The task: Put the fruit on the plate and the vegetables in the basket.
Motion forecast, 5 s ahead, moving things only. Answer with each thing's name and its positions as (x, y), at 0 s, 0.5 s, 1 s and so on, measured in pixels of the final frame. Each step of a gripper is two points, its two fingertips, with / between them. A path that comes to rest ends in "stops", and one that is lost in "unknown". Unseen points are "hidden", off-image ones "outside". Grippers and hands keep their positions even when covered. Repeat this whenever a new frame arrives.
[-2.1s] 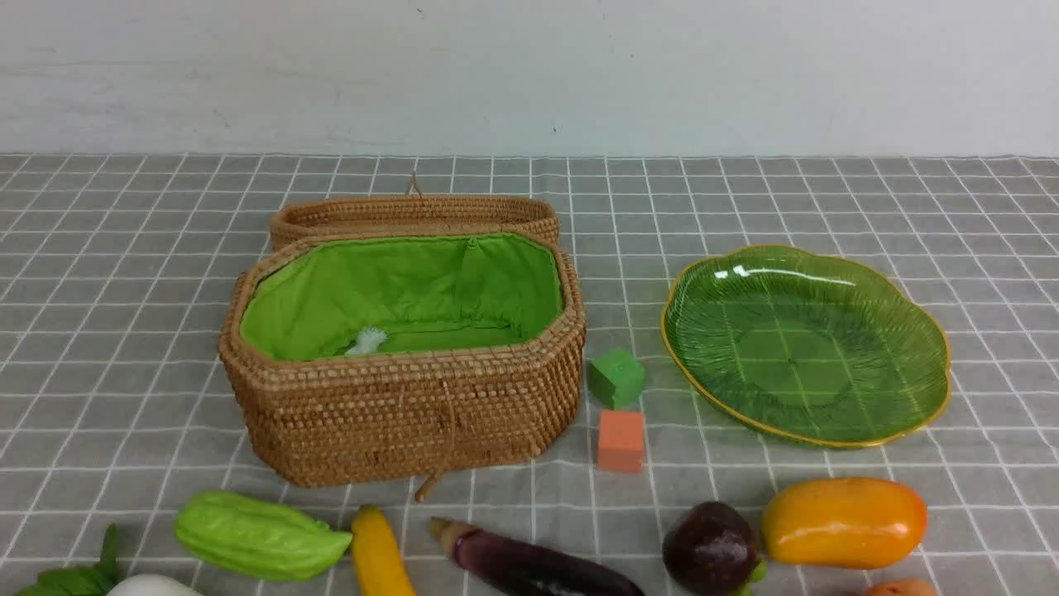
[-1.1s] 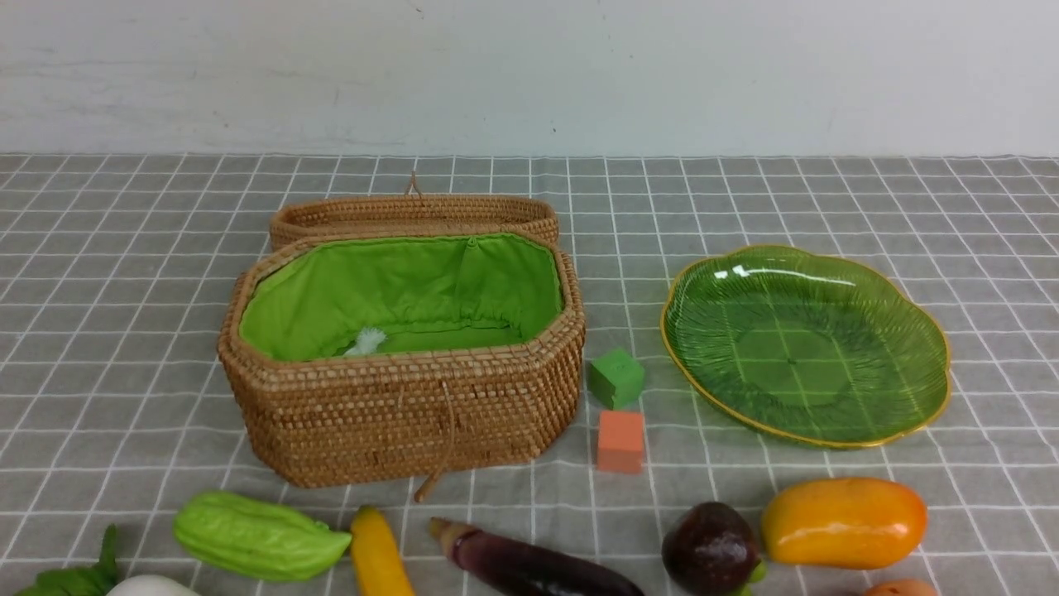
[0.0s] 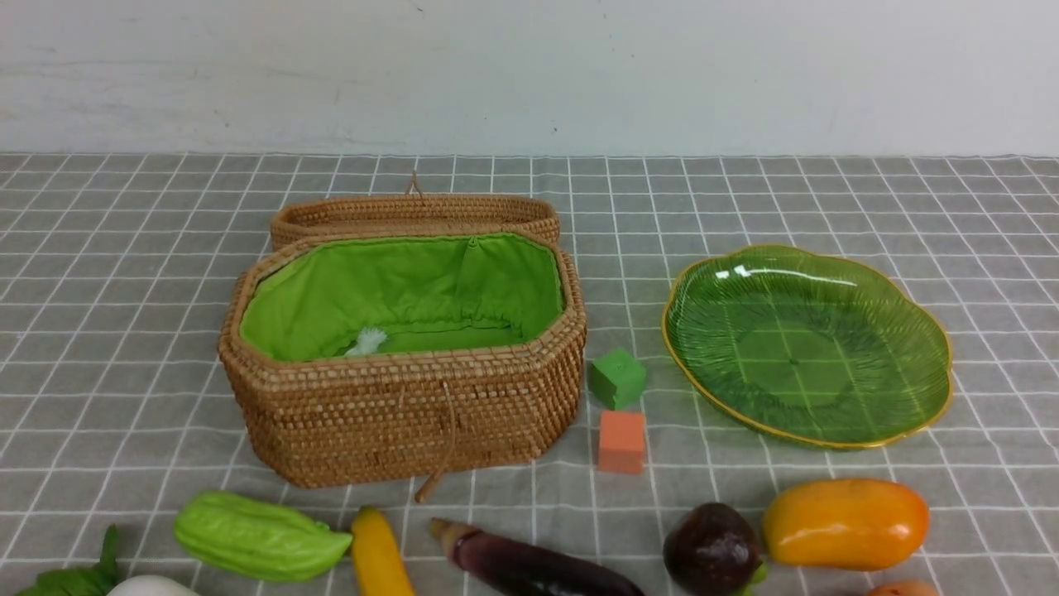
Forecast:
brown potato: (903, 593) (903, 593) (903, 593) (903, 593) hidden hidden hidden (476, 283) (448, 317) (372, 338) (382, 343)
robot's right gripper: outside outside outside (865, 594)/outside outside (883, 496)/(981, 513) (579, 228)/(648, 239) (436, 257)/(501, 258) (518, 256)/(597, 240) (778, 286)/(866, 266) (892, 537)/(988, 592)

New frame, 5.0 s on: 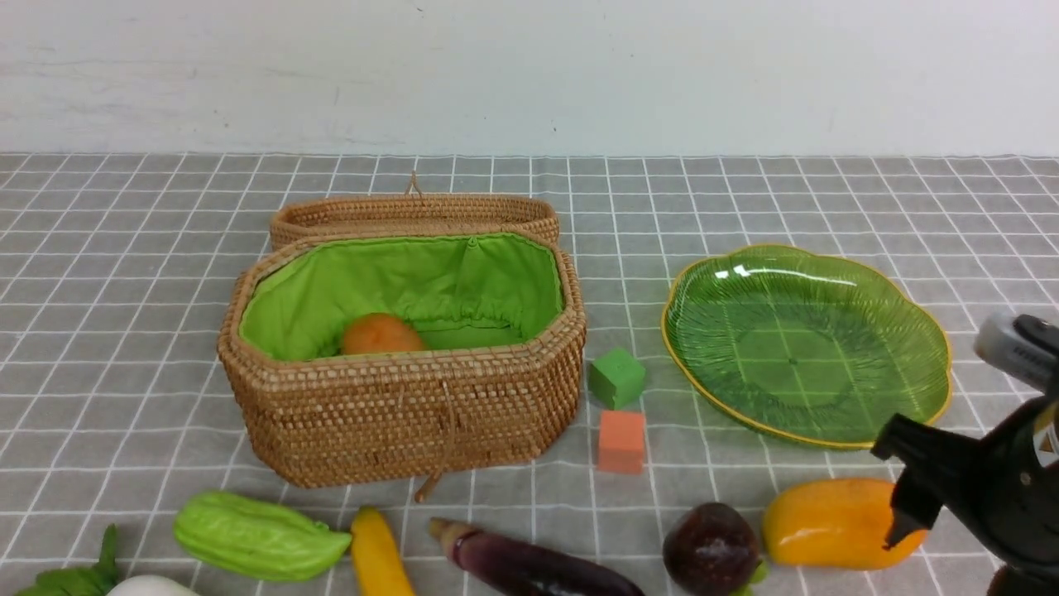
brown potato: (382, 343) (349, 348) stops
orange mango: (844, 523) (844, 524) (846, 525) (867, 530) (884, 521) (875, 531) (867, 540) (859, 540) (852, 538) (844, 536) (854, 541)
robot's right gripper: (892, 537)/(988, 592) (836, 455)/(924, 536) (775, 507)/(846, 594) (826, 497)/(899, 582) (864, 492)/(926, 555) (854, 508)/(927, 545) (837, 534)/(910, 549) (839, 533)/(912, 548) (870, 517)/(870, 517) (855, 506)/(912, 520) (809, 540)/(887, 561)

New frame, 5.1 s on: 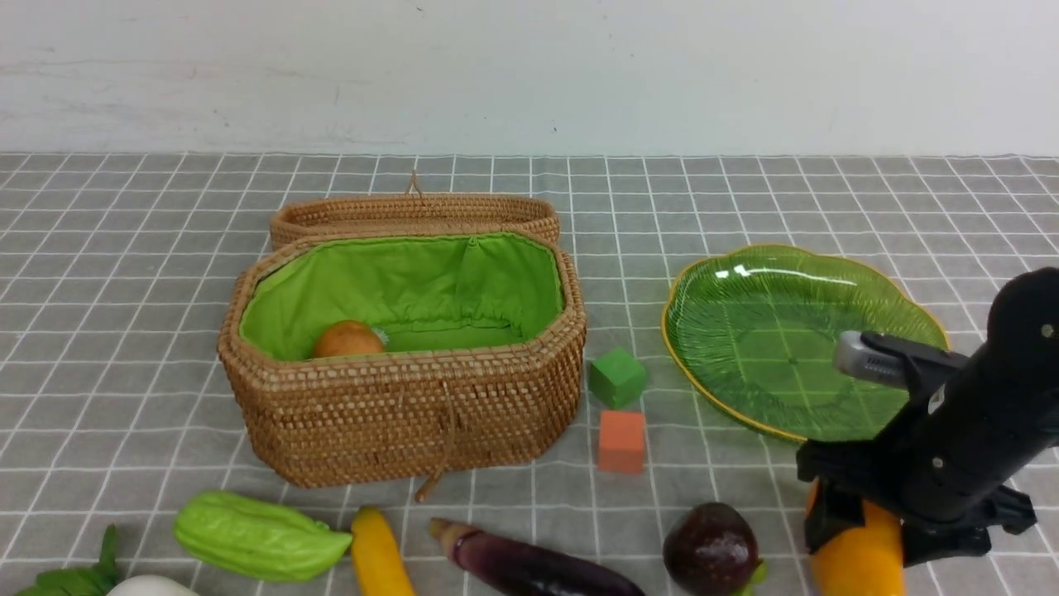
orange mango: (855, 541) (895, 268) (811, 301) (796, 306) (801, 311) (801, 311) (801, 311) hidden hidden hidden (821, 316)
dark purple mangosteen: (713, 550) (713, 550) (713, 550) (713, 550) (713, 550) (713, 550) (726, 555) (780, 538) (799, 533) stops
robot's right gripper: (809, 539)/(883, 557) (852, 254)/(924, 268) (780, 281)/(837, 301) (791, 262)/(866, 284) (719, 447)/(803, 437) (679, 546)/(756, 517) (695, 566)/(756, 538) (759, 494)/(775, 488) (808, 363)/(819, 361) (747, 532)/(828, 499) (752, 565)/(818, 535)

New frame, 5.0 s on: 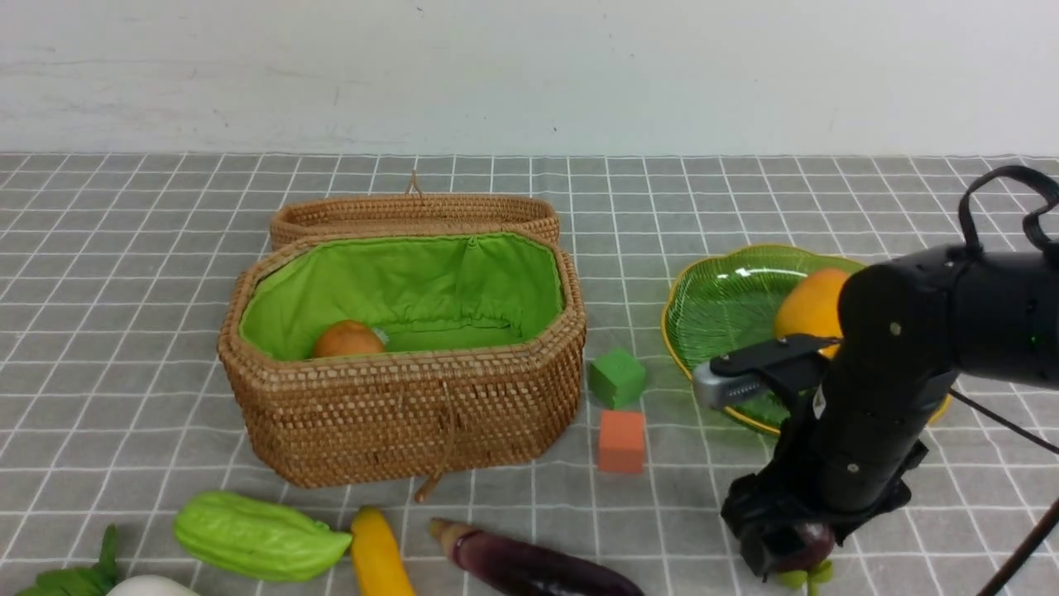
dark purple mangosteen: (794, 536) (767, 424) (740, 311) (736, 328) stops
robot's right gripper: (752, 565)/(818, 535) (743, 313)/(814, 305) (701, 322)/(770, 328) (777, 274)/(843, 280) (1050, 198)/(1051, 198) outside outside outside outside outside outside

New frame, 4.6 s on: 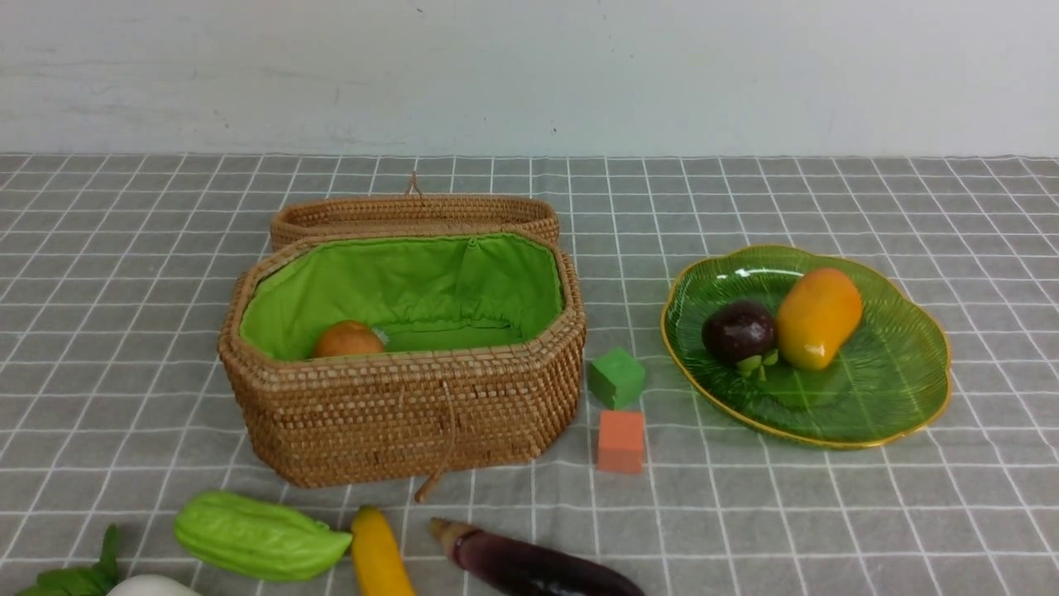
robot's left gripper: outside outside outside outside/(15, 556) outside outside outside/(92, 564) outside outside outside (116, 398)/(202, 344)

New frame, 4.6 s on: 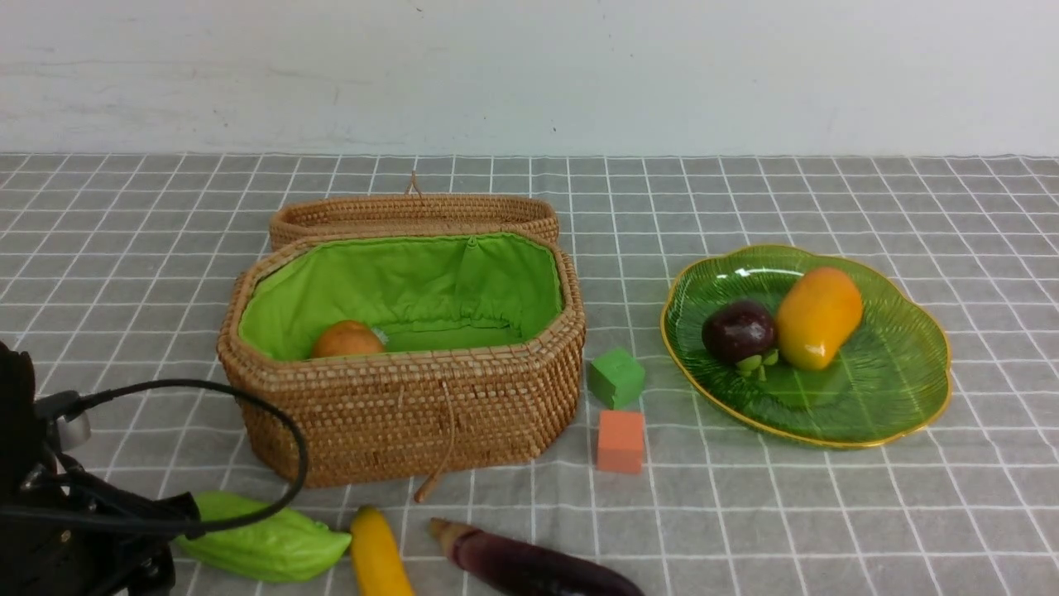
white radish with green leaves: hidden hidden hidden (395, 270) (403, 296) (411, 321) (414, 331) stops
light green bitter gourd: (260, 536) (260, 536) (260, 536) (260, 536) (260, 536) (260, 536) (254, 486) (244, 403) (262, 329) (392, 292) (406, 291)
robot's left gripper: outside (163, 294)/(240, 236) (310, 225)/(362, 171) (313, 198)/(378, 143) (127, 241)/(225, 198) (165, 536)/(234, 461) outside/(273, 537) outside/(248, 561) (231, 273)/(274, 206) (353, 279)/(388, 214) (330, 228)/(391, 190)

